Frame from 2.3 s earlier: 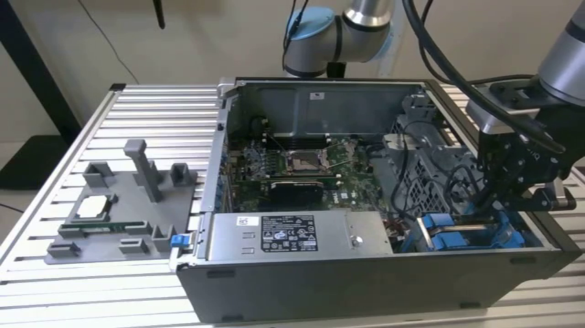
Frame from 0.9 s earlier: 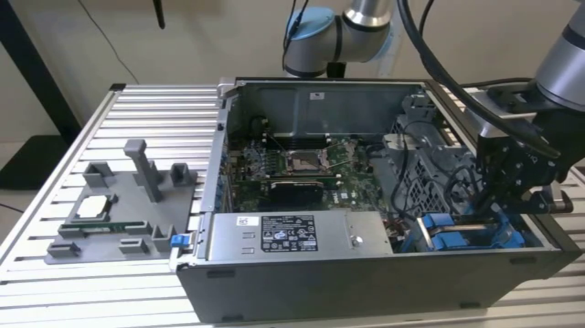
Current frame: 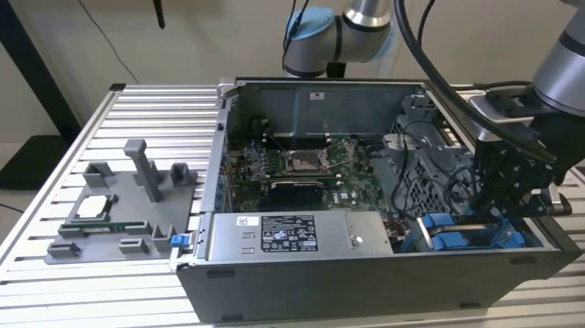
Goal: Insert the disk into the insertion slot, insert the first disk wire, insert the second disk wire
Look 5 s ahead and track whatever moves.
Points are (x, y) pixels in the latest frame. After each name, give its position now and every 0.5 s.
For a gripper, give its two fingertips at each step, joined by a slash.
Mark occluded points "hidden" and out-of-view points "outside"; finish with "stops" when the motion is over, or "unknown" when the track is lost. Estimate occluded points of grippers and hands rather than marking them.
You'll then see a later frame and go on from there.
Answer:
gripper: (470, 182)/(506, 235) (475, 174)/(513, 227) (481, 165)/(521, 219) (485, 159)/(526, 213) (488, 159)/(530, 213) (498, 159)/(541, 212) (503, 158)/(547, 212) (502, 157)/(544, 212) (504, 159)/(544, 217) (504, 157)/(540, 216) (503, 154)/(536, 214)

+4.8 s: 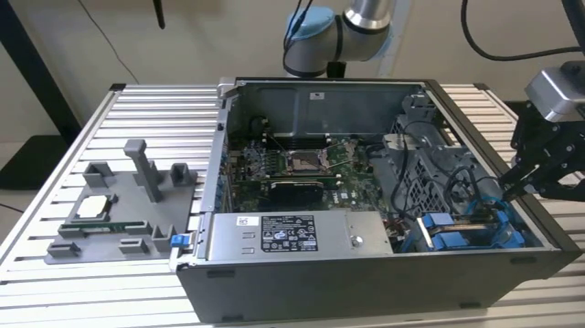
gripper: (502, 153)/(537, 212) (504, 157)/(537, 217) (505, 157)/(537, 217) (503, 155)/(532, 216) (501, 156)/(529, 216) (503, 189)/(503, 189) (497, 189)/(497, 189) (496, 188)/(496, 188) (502, 177)/(502, 177) (497, 171)/(497, 171) (482, 170)/(482, 170)

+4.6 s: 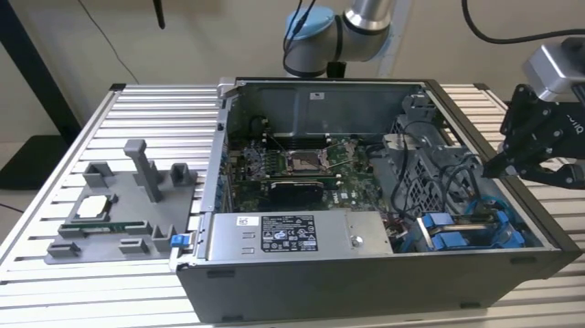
black disk wire: (456, 175) (454, 177) (452, 179) (452, 182) (452, 184) (453, 185) stops
gripper: (495, 170)/(495, 170) (478, 171)/(478, 171) (469, 180)/(469, 180) (469, 191)/(469, 191) (472, 195)/(472, 195) (471, 197)/(471, 197) (474, 199)/(474, 199) (477, 201)/(477, 201) (477, 203)/(477, 203) (477, 205)/(477, 205) (478, 208)/(478, 208)

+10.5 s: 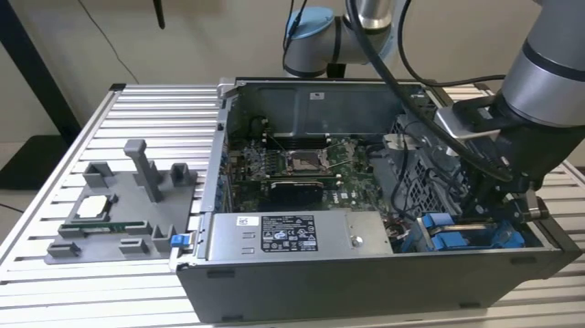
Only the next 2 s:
gripper: (466, 198)/(479, 220) (463, 173)/(498, 230) (467, 167)/(503, 224) stops

